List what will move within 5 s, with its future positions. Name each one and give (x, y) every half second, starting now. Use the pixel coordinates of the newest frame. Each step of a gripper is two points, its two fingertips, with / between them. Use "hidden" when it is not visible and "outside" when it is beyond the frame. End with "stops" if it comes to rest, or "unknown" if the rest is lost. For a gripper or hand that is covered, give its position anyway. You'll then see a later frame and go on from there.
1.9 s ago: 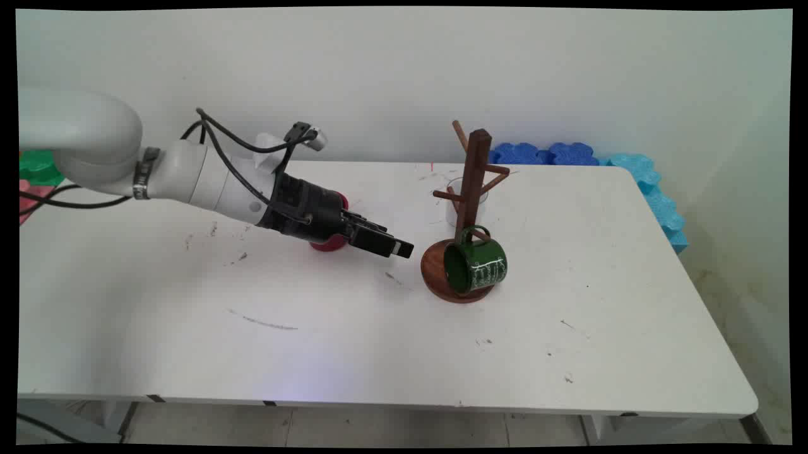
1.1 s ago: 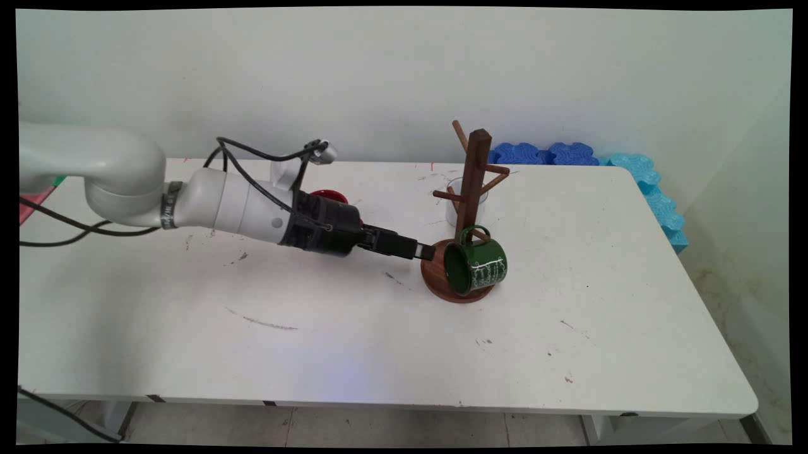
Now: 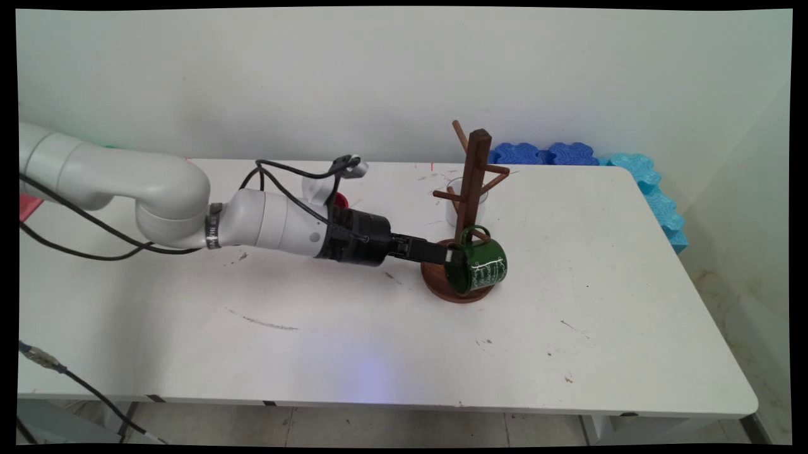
green mug: (476, 264) (476, 264) (476, 264) (477, 263) (478, 255) (479, 251) stops
black robot gripper: (460, 257)/(452, 247) (467, 258)/(457, 247) (473, 259)/(462, 248) (476, 259)/(468, 249) (473, 256)/(470, 251) stops

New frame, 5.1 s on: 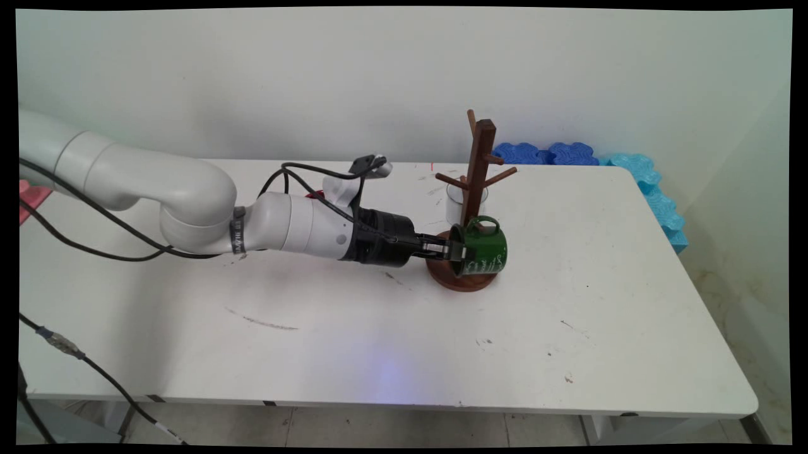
green mug: (480, 247) (482, 248) (484, 249) (483, 255) (476, 262) (457, 259) (433, 251) (405, 245) (376, 243) (347, 243) (321, 244)
black robot gripper: (473, 252)/(472, 248) (476, 254)/(475, 250) (478, 256)/(477, 251) (477, 262)/(476, 257) (469, 270)/(468, 265) (448, 268)/(447, 263) (419, 261)/(420, 256) (389, 254)/(391, 249) (359, 250)/(362, 245) (330, 250)/(332, 245) (305, 251)/(307, 246)

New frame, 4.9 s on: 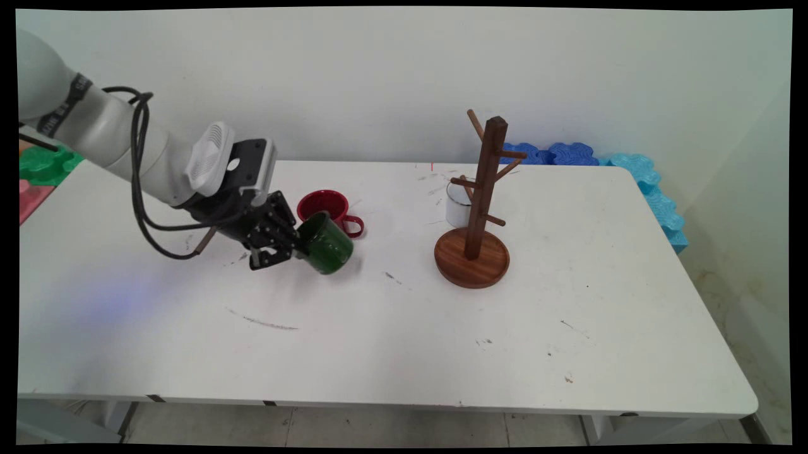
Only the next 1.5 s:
green mug: (323, 243) (307, 246) (299, 250) (297, 259)
black robot gripper: (307, 251)/(309, 246) (290, 255)/(293, 250) (282, 259)/(286, 254) (280, 267)/(285, 262)

